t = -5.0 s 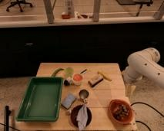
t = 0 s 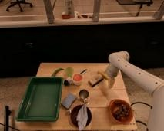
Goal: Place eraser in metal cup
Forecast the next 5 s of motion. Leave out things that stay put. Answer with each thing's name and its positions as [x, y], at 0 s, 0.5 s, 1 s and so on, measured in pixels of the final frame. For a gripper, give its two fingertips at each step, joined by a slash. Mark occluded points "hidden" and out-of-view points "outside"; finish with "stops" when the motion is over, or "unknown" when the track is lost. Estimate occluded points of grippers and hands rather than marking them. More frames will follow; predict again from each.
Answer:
robot's right gripper: [110, 88]/[105, 75] [110, 88]/[105, 75] [109, 88]/[104, 75] [109, 88]/[104, 75] [108, 89]/[103, 76] [105, 88]/[98, 75] [103, 87]/[94, 75] [103, 88]/[94, 76] [101, 87]/[94, 78] [98, 85]/[96, 82] [97, 83]/[97, 83]

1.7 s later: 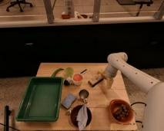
robot's right gripper: [109, 89]/[104, 76] [107, 88]/[101, 76] [104, 88]/[96, 75] [103, 88]/[94, 76] [103, 87]/[94, 76] [99, 86]/[94, 80] [97, 84]/[96, 83] [97, 82]/[97, 81] [97, 80]/[96, 79] [99, 78]/[99, 78] [100, 79]/[99, 78]

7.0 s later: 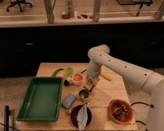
whiteboard eraser: [91, 84] [90, 87] [89, 88] [86, 89] [83, 90] [82, 93] [82, 95] stops
robot's right gripper: [91, 84]/[90, 84] [90, 86]/[89, 85] [89, 87]/[88, 86] [86, 88]/[85, 87] [83, 89]/[82, 88] [82, 92]/[81, 92] [83, 95]/[80, 94] [89, 97]/[76, 93] [92, 97]/[74, 92] [92, 97]/[74, 92] [92, 96]/[74, 91]

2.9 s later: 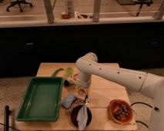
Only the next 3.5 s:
robot's right gripper: [82, 94]/[81, 94] [88, 96]/[77, 93] [92, 97]/[74, 92] [92, 97]/[74, 92] [92, 96]/[74, 91] [92, 95]/[74, 91] [92, 93]/[74, 89] [92, 92]/[74, 88]

